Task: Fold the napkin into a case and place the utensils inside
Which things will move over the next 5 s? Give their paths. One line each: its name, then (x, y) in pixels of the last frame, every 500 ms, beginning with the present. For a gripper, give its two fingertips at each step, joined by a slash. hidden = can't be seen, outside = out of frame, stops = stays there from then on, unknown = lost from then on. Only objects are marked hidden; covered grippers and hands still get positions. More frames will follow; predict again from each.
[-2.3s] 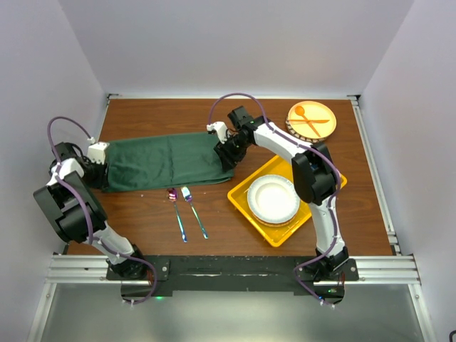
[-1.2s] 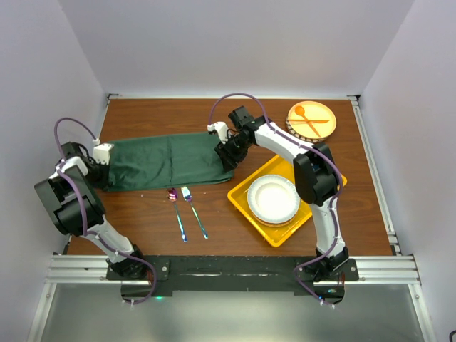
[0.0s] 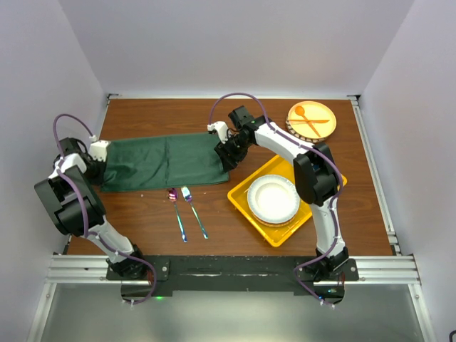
dark green cloth napkin: (165, 162) (165, 162) (165, 162) (164, 162) (164, 160) (164, 158) (164, 158) (166, 158) (174, 157) (188, 157) (194, 158)
robot's left gripper: (103, 184)/(103, 184) (100, 179)/(103, 180) (96, 177)/(105, 177) (99, 182)/(106, 181) (103, 177)/(103, 177) (99, 172)/(105, 171) (100, 168)/(105, 168) (111, 163)/(111, 163) (134, 144)/(134, 144) (189, 148)/(189, 148) (205, 152)/(205, 152)
robot's right gripper: (225, 171)/(230, 164) (225, 172)/(230, 165) (219, 171)/(225, 164) (220, 174)/(226, 168) (220, 171)/(226, 165) (218, 161)/(224, 155) (219, 157)/(225, 151) (217, 157)/(226, 150) (225, 153)/(241, 147) (229, 154)/(245, 154) (224, 154)/(239, 157)

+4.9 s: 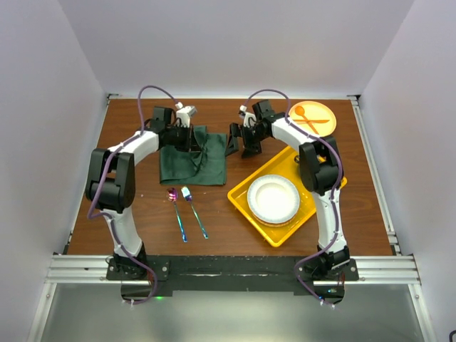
dark green cloth napkin: (193, 157) (198, 160) (201, 161) (202, 162) stops
robot's left gripper: (201, 150)/(201, 150) (212, 157)/(212, 157) (216, 159)/(216, 159) (221, 160)/(221, 160) (219, 164)/(223, 164) (181, 149)/(186, 150) (177, 162)/(183, 164) (174, 162)/(181, 169) (185, 174)/(185, 184) (182, 178)/(181, 187) (182, 177)/(181, 183)
robot's right gripper: (225, 155)/(241, 157) (223, 153)/(237, 157) (228, 157)/(232, 159) stops

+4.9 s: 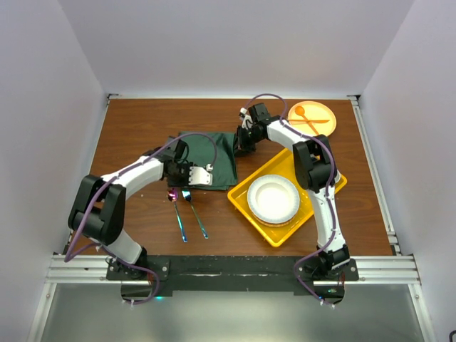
dark green cloth napkin: (204, 162) (204, 162) (203, 161) (201, 160) (199, 157) (198, 155) (198, 156) (197, 156) (196, 153) stops
robot's left gripper: (182, 177)/(181, 184) (180, 182)/(180, 182) (178, 183)/(178, 183) (173, 179)/(173, 180) (168, 152)/(170, 162) (152, 144)/(160, 154) (151, 160)/(161, 164) (156, 175)/(168, 169) (159, 165)/(167, 160) (154, 161)/(165, 153) (159, 168)/(167, 157)
robot's right gripper: (231, 156)/(231, 156) (231, 156)/(231, 156) (231, 156)/(231, 156) (231, 156)/(231, 156) (230, 150)/(233, 150) (232, 133)/(244, 135) (225, 134)/(235, 135) (230, 142)/(230, 142) (227, 139)/(227, 139) (228, 140)/(228, 140) (228, 144)/(228, 144)

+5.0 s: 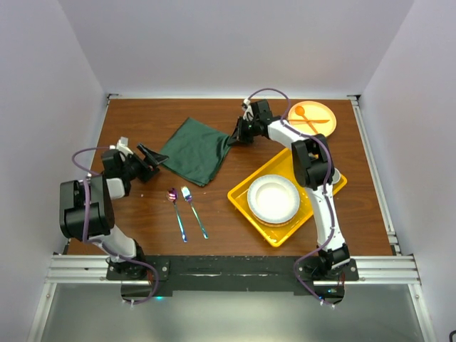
robot's left gripper: (158, 169)/(167, 157) (163, 161)/(170, 150) (165, 160)/(172, 149) (165, 161)/(172, 149) (162, 157)/(170, 148) (163, 159)/(171, 152) (163, 160)/(171, 153) (194, 152)/(207, 161) (204, 167)/(211, 179) (203, 175)/(205, 179) (208, 173)/(208, 173)
robot's right gripper: (228, 144)/(228, 144) (223, 142)/(229, 144) (221, 140)/(229, 143) (214, 141)/(221, 144) (198, 145)/(205, 146) (219, 127)/(225, 126) (227, 139)/(237, 139) (228, 139)/(234, 138) stops

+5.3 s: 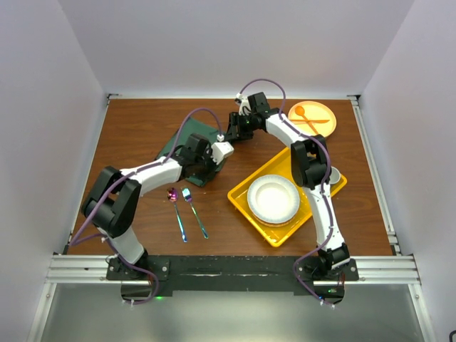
dark green cloth napkin: (194, 151) (194, 151) (194, 151) (194, 151) (194, 151) (194, 151) (194, 151) (194, 151) (192, 150) (180, 148) (170, 146)
robot's left gripper: (210, 172)/(212, 174) (212, 175)/(217, 180) (212, 176)/(212, 176) (211, 173)/(211, 173) (205, 168)/(205, 168) (199, 162)/(199, 162) (199, 171)/(199, 171) (194, 161)/(194, 161) (164, 132)/(164, 132) (130, 125)/(130, 125) (120, 133)/(120, 133)
robot's right gripper: (225, 140)/(234, 140) (225, 140)/(234, 140) (229, 140)/(231, 140) (228, 137)/(230, 137) (227, 136)/(227, 136) (220, 130)/(220, 130) (226, 139)/(226, 139) (222, 137)/(233, 139) (225, 128)/(230, 128) (199, 163)/(202, 159) (207, 160)/(208, 159)

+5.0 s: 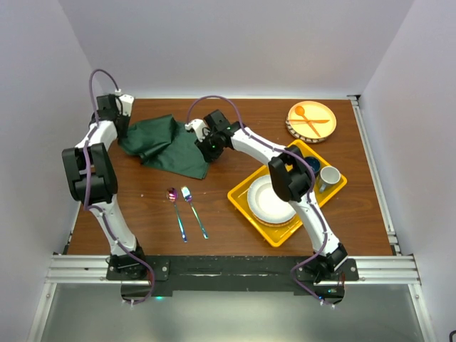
dark green cloth napkin: (169, 145) (177, 149) (182, 150) (182, 150) (181, 148) (194, 149) (204, 151) (206, 152) stops
robot's left gripper: (120, 133)/(120, 133) (122, 155)/(122, 155) (105, 152)/(120, 153) (120, 145)/(131, 144) (134, 136)/(134, 136) (186, 131)/(186, 131) (207, 145)/(207, 145) (219, 148)/(219, 148) (230, 151)/(230, 151) (227, 148)/(233, 148) (194, 140)/(201, 140)
robot's right gripper: (207, 160)/(208, 159) (239, 156)/(239, 155) (237, 160)/(238, 159) (237, 161)/(237, 160) (234, 161)/(235, 160) (229, 162)/(230, 161) (237, 154)/(239, 154) (241, 153)/(244, 152) (241, 154)/(244, 153) (240, 153)/(244, 152) (228, 144)/(241, 138)

